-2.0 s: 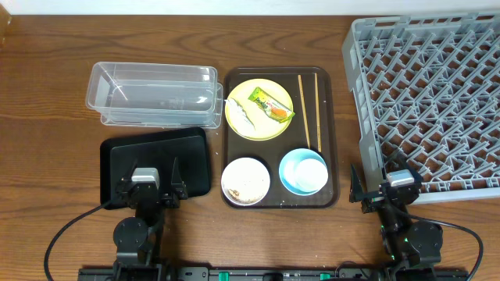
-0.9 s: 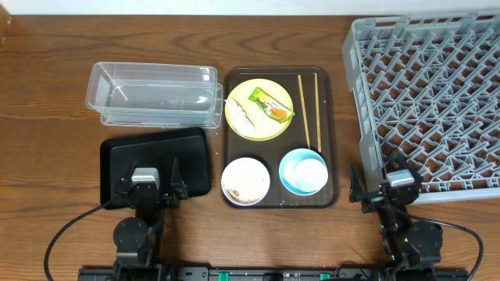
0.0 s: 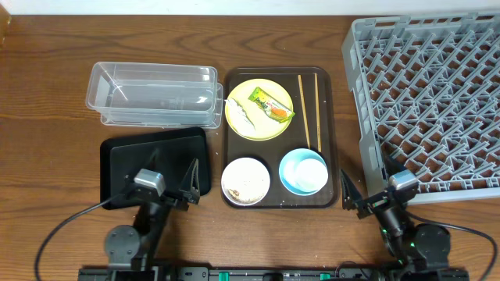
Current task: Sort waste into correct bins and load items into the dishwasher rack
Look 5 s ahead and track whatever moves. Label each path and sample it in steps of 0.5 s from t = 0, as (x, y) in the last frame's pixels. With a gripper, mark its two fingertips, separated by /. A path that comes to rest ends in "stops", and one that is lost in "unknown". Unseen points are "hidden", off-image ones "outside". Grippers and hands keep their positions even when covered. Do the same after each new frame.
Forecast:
white cup: (310, 173) (310, 173) (310, 173) (310, 173) (308, 175) (289, 140) (283, 133) (286, 138) (334, 145) (412, 152) (398, 154)
light blue bowl: (303, 172) (303, 172) (303, 172) (303, 172) (304, 173) (308, 178) stops
robot's left gripper: (159, 145)/(199, 160) (184, 112)/(217, 122) (250, 126)/(279, 136) (292, 161)/(315, 171) (304, 171)/(309, 174) (282, 128)/(283, 128) (275, 134)/(276, 134) (275, 137)/(275, 138) (275, 134)/(275, 141) stops
robot's right gripper: (341, 171)/(380, 155) (345, 158)/(384, 147) (332, 142)/(367, 136) (353, 138)/(390, 148) (354, 142)/(391, 153) (349, 138)/(387, 143) (300, 150)/(313, 120) (285, 158)/(287, 136) (348, 135)/(369, 133) (403, 148)/(428, 163) (381, 144)/(414, 166)

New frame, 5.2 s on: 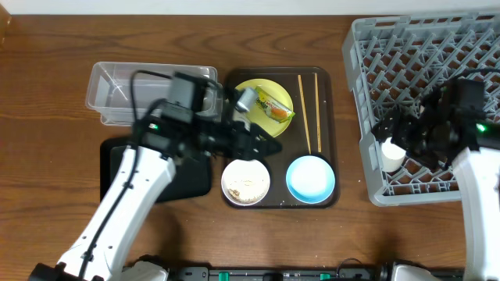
pale pink bowl: (245, 181) (245, 181) (244, 181) (238, 174) (219, 163) (200, 152) (188, 145) (186, 145) (191, 151) (213, 160) (237, 166)
leftover rice: (245, 185) (245, 185) (244, 184) (237, 179) (213, 175) (189, 170) (180, 168) stops
robot's left gripper: (275, 139)/(286, 144) (272, 166)/(290, 170) (277, 173)/(278, 173) (269, 160)/(270, 160) (209, 135)/(210, 135) (184, 137)/(184, 137) (175, 131)/(175, 131) (176, 132)/(176, 132) (177, 134)/(177, 134) (212, 146)/(212, 146) (275, 169)/(276, 169)
robot's right gripper: (374, 130)/(406, 150) (367, 131)/(398, 145) stops

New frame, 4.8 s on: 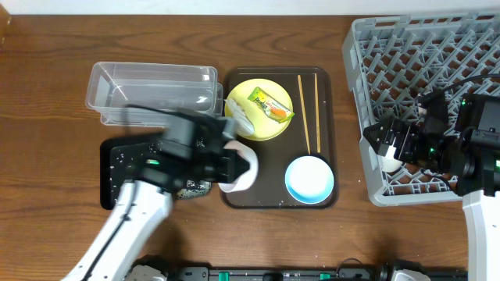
green snack wrapper: (271, 105) (271, 105) (271, 105) (271, 105) (271, 105) (271, 105) (273, 106) (272, 98) (240, 88) (185, 95) (183, 96)
robot's left gripper: (257, 160)/(257, 160) (264, 168)/(280, 172) (274, 96)/(298, 103) (271, 111)/(291, 112) (281, 112)/(282, 112) (274, 91)/(292, 90) (282, 111)/(290, 109) (281, 118)/(281, 117) (225, 80)/(225, 80) (189, 83)/(205, 74) (249, 110)/(268, 111)

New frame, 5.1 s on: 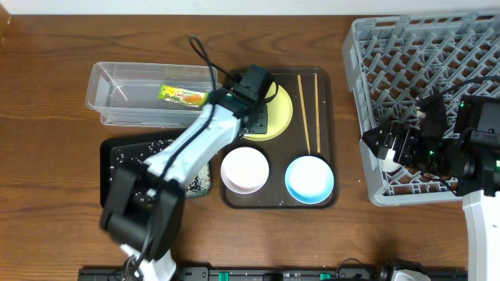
crumpled white tissue: hidden hidden (195, 98) hidden hidden hidden (181, 100) stops
robot's left gripper: (248, 113)/(267, 114) (252, 117)/(253, 117) (215, 73)/(218, 73) (190, 85)/(218, 83) (170, 95)/(213, 103) (162, 102)/(209, 111) (137, 128)/(184, 134) (139, 153)/(182, 157) (151, 154)/(190, 158) stops
robot's right gripper: (365, 136)/(397, 148) (365, 136)/(397, 148) (365, 136)/(397, 148) (373, 135)/(408, 147) (380, 134)/(417, 148) (380, 134)/(418, 148) (380, 134)/(418, 148) (380, 134)/(418, 148) (380, 135)/(418, 148) (380, 135)/(418, 148) (366, 127)/(392, 138)

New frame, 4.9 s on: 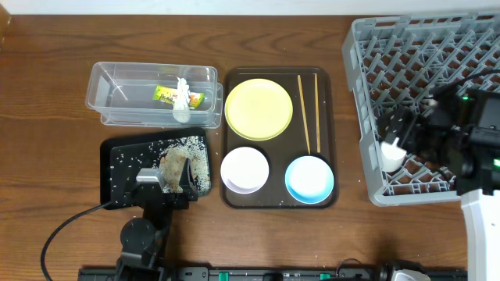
pale pink bowl: (245, 170) (245, 170) (245, 170) (245, 170) (245, 170) (245, 170) (245, 170) (245, 170) (263, 163) (357, 125) (452, 87)
light blue bowl: (309, 180) (309, 180) (328, 148) (362, 105) hidden (411, 87) (403, 97) (395, 107) (388, 115) stops
robot's right gripper: (377, 121)/(405, 134) (323, 173)/(341, 176) (334, 182)/(334, 182) (395, 111)/(395, 111) (449, 94)/(449, 94) (423, 100)/(423, 100) (392, 108)/(408, 108) (293, 128)/(313, 124) (266, 175)/(271, 175) (328, 132)/(328, 132) (481, 110)/(481, 110)

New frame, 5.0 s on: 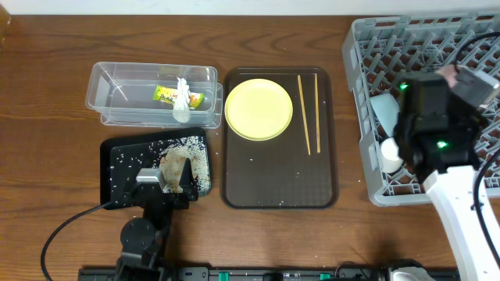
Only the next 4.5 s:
pale pink bowl: (452, 87) (459, 103) (437, 103) (427, 108) (422, 115) (419, 120) (419, 119) hidden hidden (419, 119)
wooden chopstick: (304, 115) (304, 115) (304, 115) (304, 115) (304, 115) (306, 115) (322, 110) (383, 71) (427, 77) (462, 82)
robot's right gripper: (481, 110)/(481, 110) (473, 112)/(473, 112) (438, 104)/(447, 105) (400, 95)/(432, 95) (299, 126)/(318, 125) (307, 125)/(316, 125) (312, 127)/(312, 127) (392, 84)/(392, 84) (449, 88)/(449, 88) (457, 103)/(462, 103)

